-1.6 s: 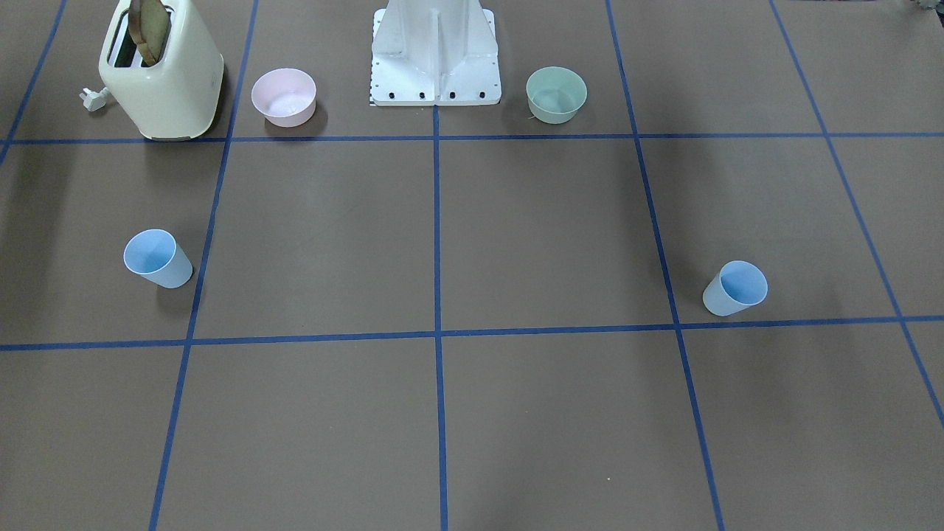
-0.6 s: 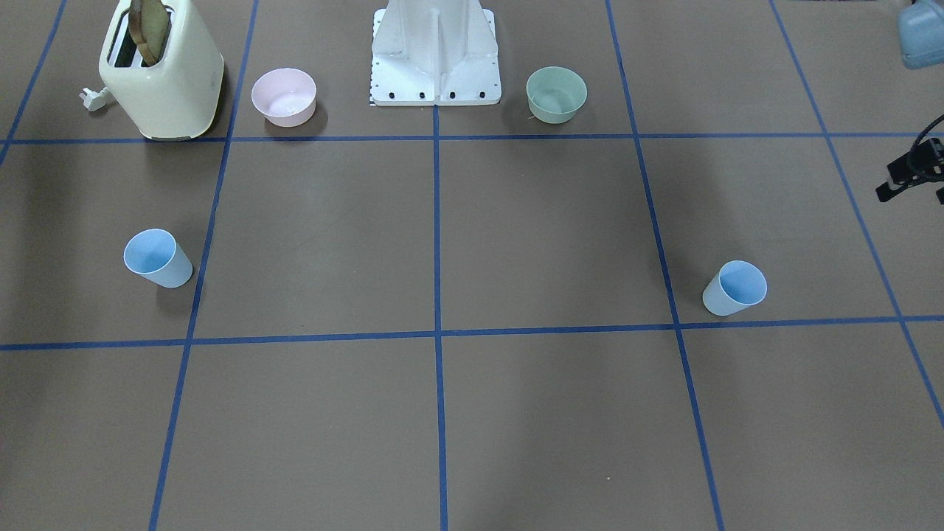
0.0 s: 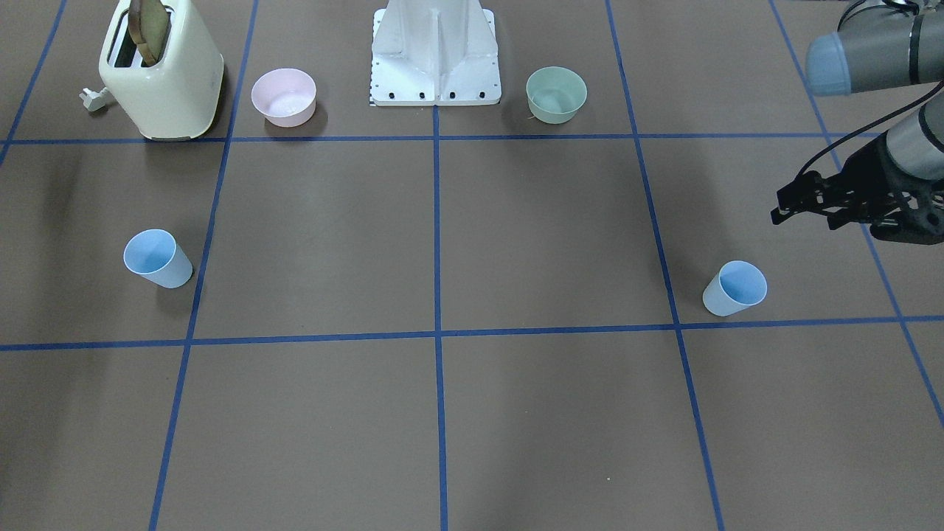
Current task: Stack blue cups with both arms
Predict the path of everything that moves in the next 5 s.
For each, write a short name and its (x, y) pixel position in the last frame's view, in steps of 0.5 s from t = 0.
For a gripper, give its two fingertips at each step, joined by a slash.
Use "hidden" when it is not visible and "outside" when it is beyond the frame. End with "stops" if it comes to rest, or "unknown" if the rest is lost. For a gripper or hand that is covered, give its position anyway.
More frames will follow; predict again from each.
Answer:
light blue cup: (735, 288) (735, 288) (735, 288) (735, 288) (735, 288) (728, 286) (700, 283) (646, 276) (542, 248) (507, 239) (473, 230)
robot's left gripper: (828, 225)/(776, 219) (803, 247)/(754, 241) (800, 258)/(751, 253) (793, 283)/(749, 278) (767, 283)/(735, 280) (758, 288)/(732, 285) (737, 286)/(735, 286) (662, 273)/(661, 273) (559, 244)/(558, 244) (504, 220)/(503, 221) (471, 209)/(470, 209)
robot's right gripper: outside (64, 222)/(7, 236) (101, 234)/(47, 244) (128, 241)/(74, 253) (133, 243)/(78, 256) (134, 244)/(79, 256) (134, 244)/(80, 256) (149, 246)/(94, 258) (150, 248)/(101, 259) (149, 253)/(113, 261) (151, 255)/(126, 262)

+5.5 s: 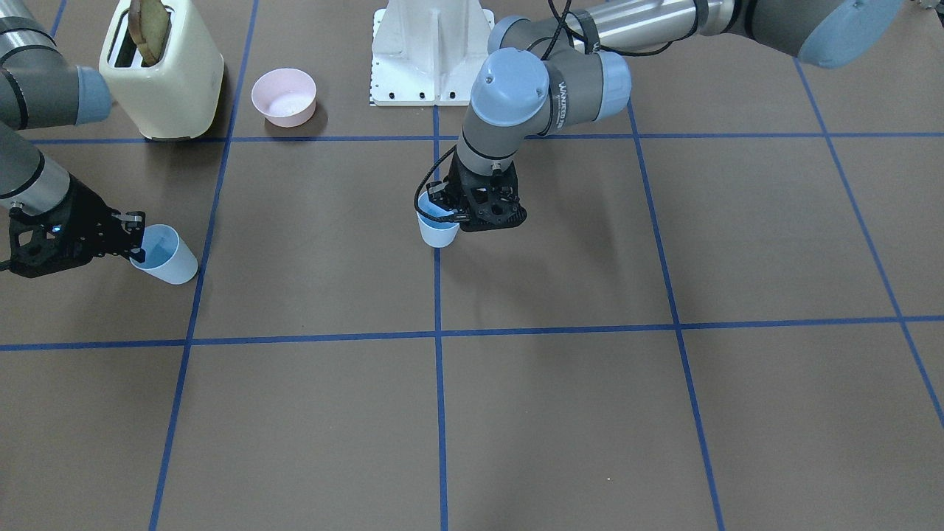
light blue cup: (164, 254) (180, 248) (196, 242) (236, 225) (306, 210) (391, 199) (410, 201) (423, 204) (436, 207) (438, 214) (437, 221)
robot's left gripper: (460, 214)/(458, 214) (457, 220)/(456, 220) (458, 223)/(455, 223) (474, 223)/(433, 223) (516, 234)/(465, 232) (609, 263)/(557, 256) (686, 283)/(634, 270) (703, 287)/(651, 274) stops
robot's right gripper: (143, 259)/(142, 260) (145, 264)/(144, 265) (168, 252)/(166, 252) (207, 231)/(205, 232) (277, 212)/(276, 213) (369, 205)/(367, 206) (415, 209)/(413, 210) (420, 213)/(418, 214) (418, 212)/(417, 213) (415, 213)/(413, 213) (428, 210)/(400, 217)

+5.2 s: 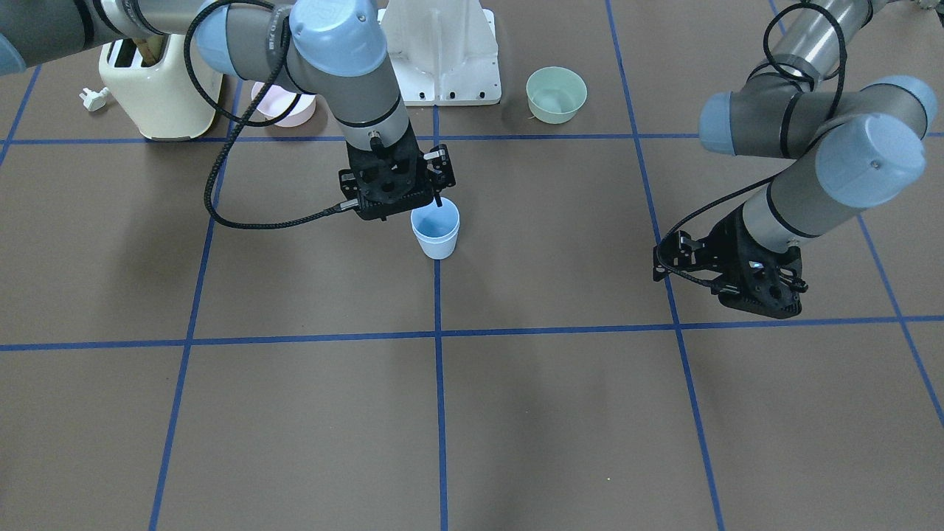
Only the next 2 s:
robot's left gripper: (709, 288)/(656, 275) (754, 295)/(699, 281) (839, 295)/(780, 278) (928, 281)/(869, 262) outside/(937, 225)
robot's right gripper: (436, 207)/(387, 219) (355, 241)/(289, 253) (168, 298)/(92, 305) outside outside

